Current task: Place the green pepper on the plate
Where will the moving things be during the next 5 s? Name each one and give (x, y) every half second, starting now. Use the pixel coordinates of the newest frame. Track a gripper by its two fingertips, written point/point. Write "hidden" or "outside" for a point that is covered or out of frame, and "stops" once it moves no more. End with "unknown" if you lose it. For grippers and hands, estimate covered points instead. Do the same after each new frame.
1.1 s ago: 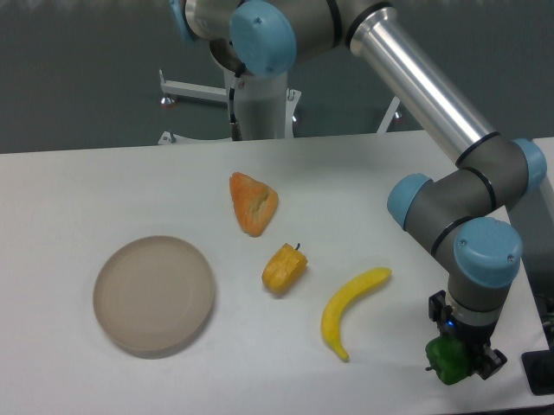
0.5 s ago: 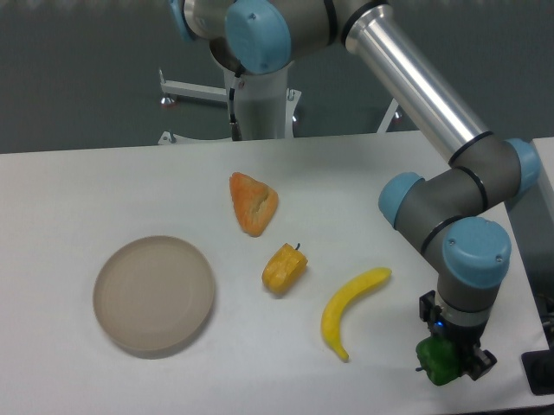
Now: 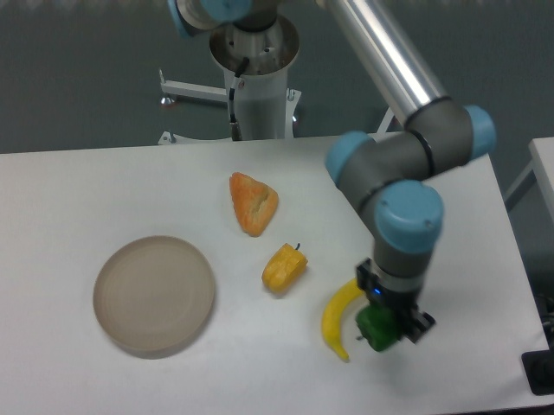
green pepper: (379, 326) (277, 283) (188, 270) (162, 273) (154, 280) (152, 285) (153, 288) stops
gripper: (397, 331)/(381, 315) (292, 284)/(275, 270) (202, 266)/(185, 257) (167, 271)/(150, 262) (166, 281)/(149, 272) (167, 287)/(151, 278) (167, 288)/(151, 279) (167, 289)/(150, 280) (174, 292)/(142, 275) (176, 282)/(138, 258) (261, 262)/(224, 234)

